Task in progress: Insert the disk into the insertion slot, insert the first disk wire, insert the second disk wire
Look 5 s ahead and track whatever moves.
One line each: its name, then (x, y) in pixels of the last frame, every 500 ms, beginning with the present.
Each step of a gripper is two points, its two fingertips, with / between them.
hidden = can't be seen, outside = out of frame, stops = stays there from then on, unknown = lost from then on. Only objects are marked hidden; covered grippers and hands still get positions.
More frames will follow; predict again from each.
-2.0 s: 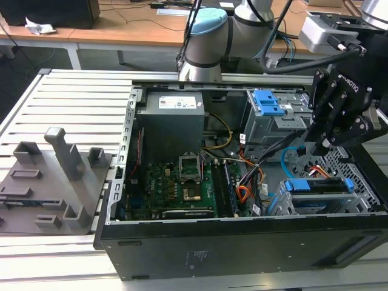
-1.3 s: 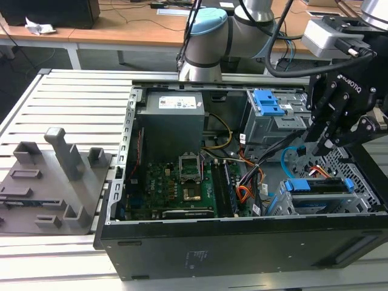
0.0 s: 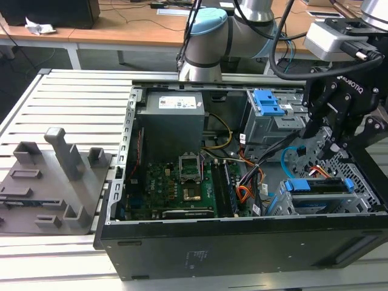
gripper: (308, 138)/(322, 155) (305, 135)/(325, 158) (300, 139)/(318, 161) (296, 143)/(314, 165) (296, 144)/(313, 165) (300, 150)/(308, 160) (302, 154)/(304, 156) (303, 155)/(305, 158) (307, 162)/(309, 165) (311, 164)/(314, 167) (311, 164)/(314, 167)

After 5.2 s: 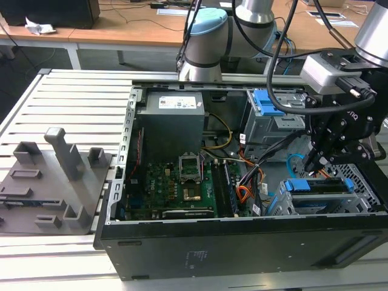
blue SATA cable: (293, 163) (294, 163) (296, 163) (297, 164) (299, 164) (301, 164) (302, 165) stops
gripper: (311, 164)/(314, 167) (311, 164)/(313, 167) (311, 164)/(312, 167) (315, 165)/(316, 168) (317, 171)/(318, 174) (320, 173)/(321, 176) (321, 174)/(322, 177) (321, 175)/(322, 178) stops

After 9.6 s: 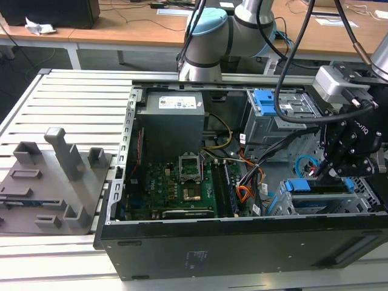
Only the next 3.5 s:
gripper: (323, 175)/(324, 178) (322, 176)/(324, 179) (322, 177)/(324, 180) (321, 178)/(323, 181) (321, 177)/(323, 182) (326, 168)/(330, 174) (336, 156)/(337, 156) (337, 153)/(337, 154)

